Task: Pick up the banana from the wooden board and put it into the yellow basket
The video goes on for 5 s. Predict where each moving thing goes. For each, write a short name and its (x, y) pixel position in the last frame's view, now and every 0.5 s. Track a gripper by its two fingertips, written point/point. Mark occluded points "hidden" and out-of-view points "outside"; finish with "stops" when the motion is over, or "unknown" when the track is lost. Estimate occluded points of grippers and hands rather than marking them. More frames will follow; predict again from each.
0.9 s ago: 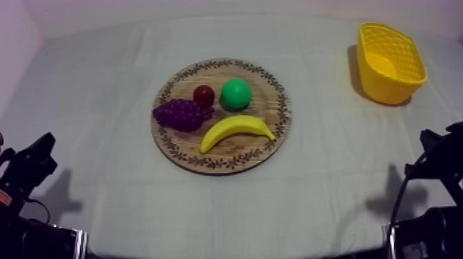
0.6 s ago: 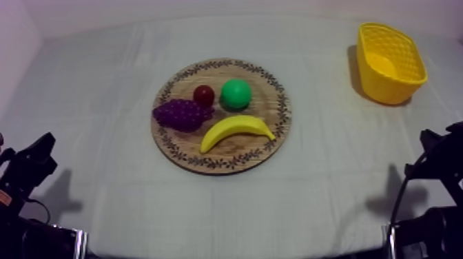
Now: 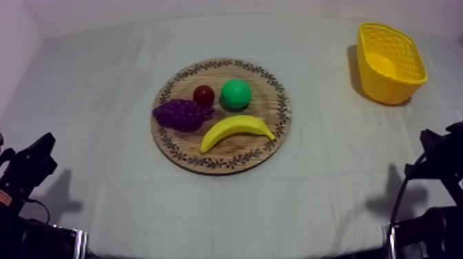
yellow banana: (237, 129) (237, 129) (237, 129) (237, 129) (237, 129) (237, 129) (237, 129) (237, 129) (237, 129) (237, 130) (245, 99)
robot's right gripper: (424, 134)/(425, 133) (423, 133)/(423, 133) (434, 103)/(434, 103) (438, 39)/(438, 38) outside (311, 37)/(312, 34) (286, 77)/(291, 42) (261, 117)/(263, 78) (244, 134)/(245, 100) (237, 141)/(239, 111) (241, 132)/(241, 116)

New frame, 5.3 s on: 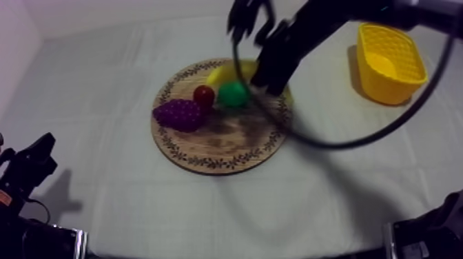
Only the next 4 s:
yellow banana: (251, 75) (350, 2) (376, 19) (391, 43) (387, 65) stops
robot's right gripper: (254, 89)/(258, 73) outside (391, 19)/(401, 16) (387, 42)/(401, 39) (386, 34)/(403, 29) (393, 44)/(411, 40) (416, 74)/(433, 71) (434, 100)/(447, 96) (414, 130)/(424, 127)

